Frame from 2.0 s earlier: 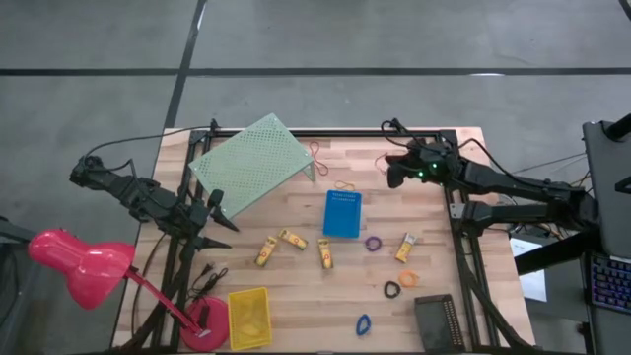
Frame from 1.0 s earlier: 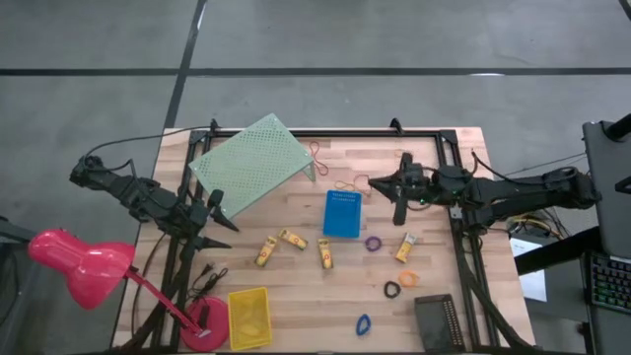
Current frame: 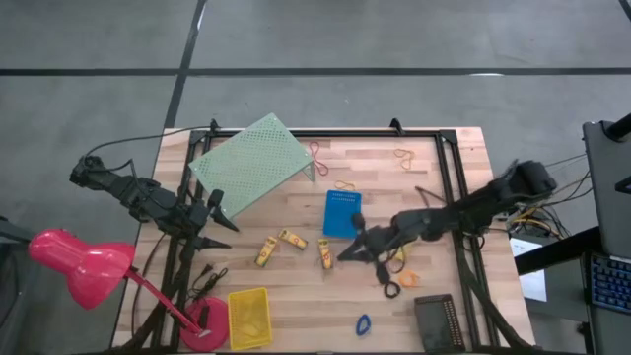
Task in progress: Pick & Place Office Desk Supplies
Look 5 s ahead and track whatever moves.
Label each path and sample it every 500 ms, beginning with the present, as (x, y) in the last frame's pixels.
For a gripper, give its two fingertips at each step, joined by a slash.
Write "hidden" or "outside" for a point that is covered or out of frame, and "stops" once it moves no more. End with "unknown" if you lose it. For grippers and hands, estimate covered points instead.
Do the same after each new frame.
red rubber band: (335, 258) (308, 282) (294, 295) stops
robot's right gripper: (337, 260)/(337, 260) (313, 286)/(313, 286) (296, 300)/(296, 300) (296, 307)/(296, 307) (298, 310)/(296, 304) (300, 293)/(298, 288) (348, 242)/(347, 236) (386, 233)/(385, 228) stops

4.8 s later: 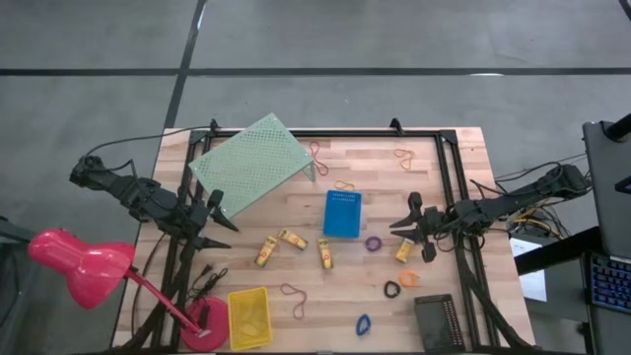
robot's left gripper: (239, 232)/(231, 248) (239, 231)/(232, 247) (260, 241)/(253, 258) (293, 267)/(288, 283) (303, 289)/(298, 300) (302, 287)/(298, 296) (301, 289)/(298, 296) stops

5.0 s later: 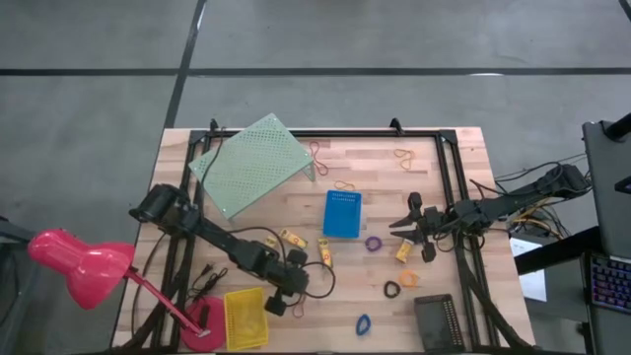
red rubber band: (295, 300) (295, 284) (274, 280) (263, 288) (260, 300) (257, 307) (253, 312) (250, 317) (247, 319) (245, 319) (242, 319)
robot's left gripper: (300, 292)/(300, 292) (294, 282)/(294, 282) (265, 261)/(265, 261) (251, 280)/(251, 280) (246, 299)/(246, 299) (239, 312)/(239, 312) (246, 320)/(246, 320) (243, 320)/(243, 320) (244, 323)/(244, 323) (245, 323)/(245, 323) (243, 313)/(243, 313)

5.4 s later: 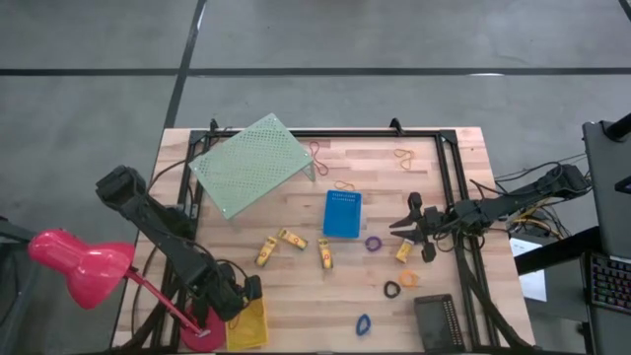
robot's left gripper: (239, 307)/(239, 307) (237, 304)/(237, 304) (245, 304)/(246, 304) (244, 308)/(249, 307) (243, 310)/(251, 309) (237, 313)/(245, 313) (269, 289)/(274, 290) (283, 236)/(284, 244) (270, 205)/(268, 214) (254, 196)/(253, 205) (267, 191)/(267, 200)

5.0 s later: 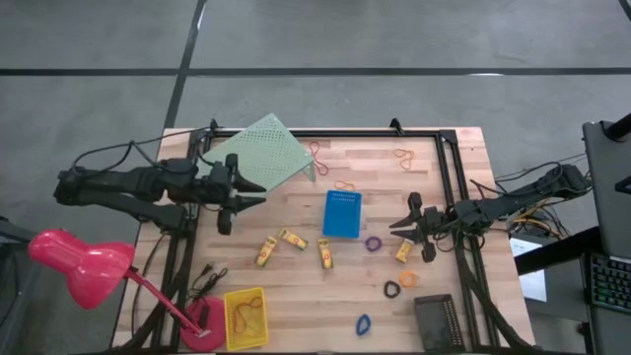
robot's right gripper: (390, 233)/(389, 229) (390, 234)/(389, 228) (390, 233)/(389, 229) (390, 233)/(389, 228) (397, 201)/(397, 198) (379, 167)/(381, 165) (335, 151)/(337, 149) (323, 158)/(326, 152) (321, 159)/(325, 154) (321, 166)/(324, 161) (323, 168)/(326, 164)

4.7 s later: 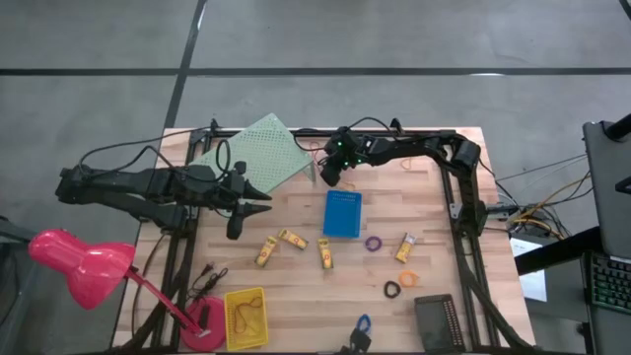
red rubber band: (318, 159) (318, 159) (318, 159) (317, 158) (318, 159) (331, 154) (349, 170) (368, 217) (341, 255) (305, 285) (290, 294)
robot's right gripper: (323, 167)/(325, 163) (322, 168)/(325, 165) (325, 172)/(327, 170) (322, 175)/(324, 173) (327, 174)/(327, 174) (331, 154)/(331, 154) (348, 150)/(348, 150) (362, 199)/(362, 199) (340, 245)/(340, 245) (304, 276)/(304, 276) (283, 290)/(283, 290)

